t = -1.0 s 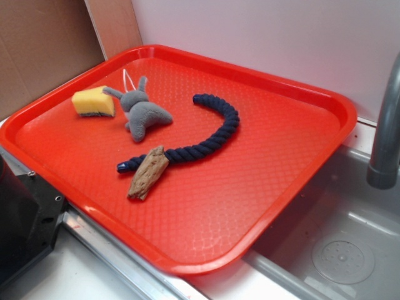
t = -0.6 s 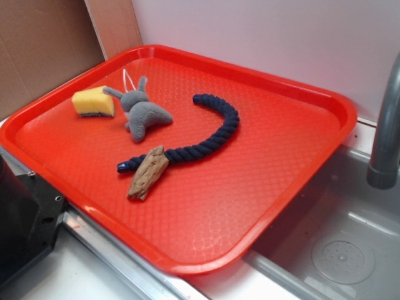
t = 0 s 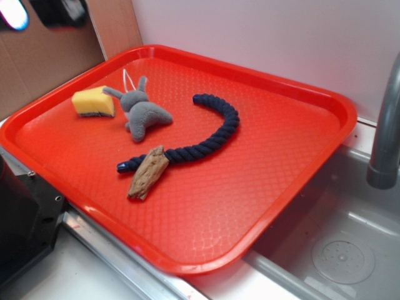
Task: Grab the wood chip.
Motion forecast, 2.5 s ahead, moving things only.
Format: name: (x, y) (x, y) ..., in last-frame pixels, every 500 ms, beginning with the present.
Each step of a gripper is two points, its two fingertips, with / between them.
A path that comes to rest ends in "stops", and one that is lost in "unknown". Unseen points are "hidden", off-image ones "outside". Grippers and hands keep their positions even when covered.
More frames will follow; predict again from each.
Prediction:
brown wood chip: (148, 173) (148, 173) (148, 173) (148, 173) (146, 168) (143, 164)
robot's right gripper: (27, 28)/(73, 26) (77, 99)/(127, 102) (109, 150)/(162, 154) (132, 181)/(183, 188) (151, 185)/(186, 188) (140, 154)/(169, 156)

